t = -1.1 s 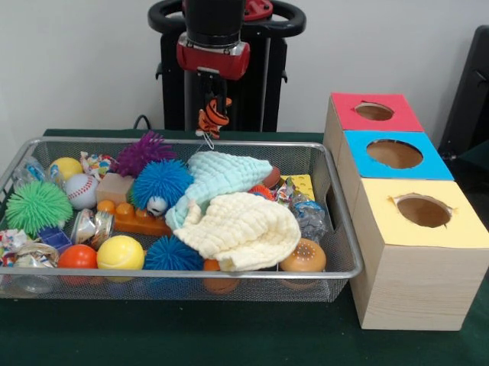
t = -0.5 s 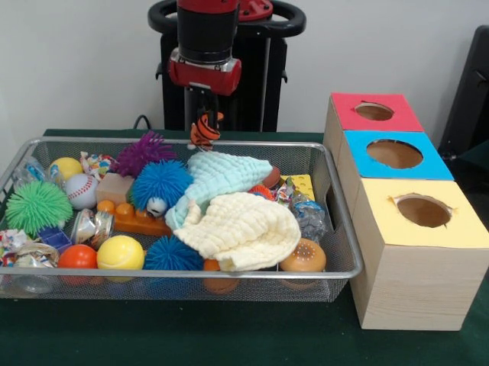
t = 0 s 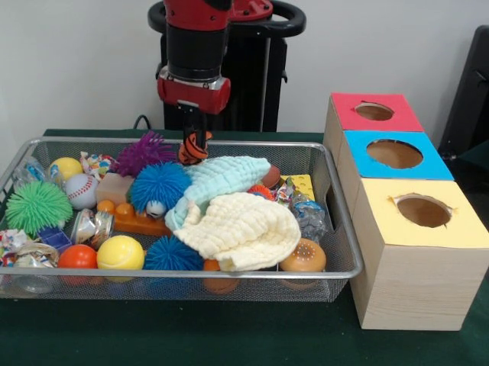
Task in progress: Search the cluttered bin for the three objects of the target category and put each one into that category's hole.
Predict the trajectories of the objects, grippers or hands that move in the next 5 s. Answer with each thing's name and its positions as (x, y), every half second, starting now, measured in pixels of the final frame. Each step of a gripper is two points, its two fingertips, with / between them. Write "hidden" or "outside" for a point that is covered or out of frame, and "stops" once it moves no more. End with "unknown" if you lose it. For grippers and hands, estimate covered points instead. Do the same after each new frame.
orange striped plush tiger: (194, 149) (190, 168) (190, 172) (191, 168) (184, 159) (169, 145) (153, 142) (164, 145) (186, 154) (202, 164) (203, 167)
blue spiky ball: (160, 188) (156, 194) (157, 195) (157, 196) (155, 197) (152, 200) (142, 218) (143, 219) (144, 221) stops
gripper: (193, 143)/(192, 143) (182, 170)/(182, 170) (184, 171)/(183, 171) (191, 168)/(190, 168) (185, 153)/(184, 153) (169, 137)/(168, 137) (149, 134)/(148, 134) (159, 137)/(159, 137) (185, 147)/(184, 147) (203, 157)/(202, 157) (204, 161)/(203, 161)

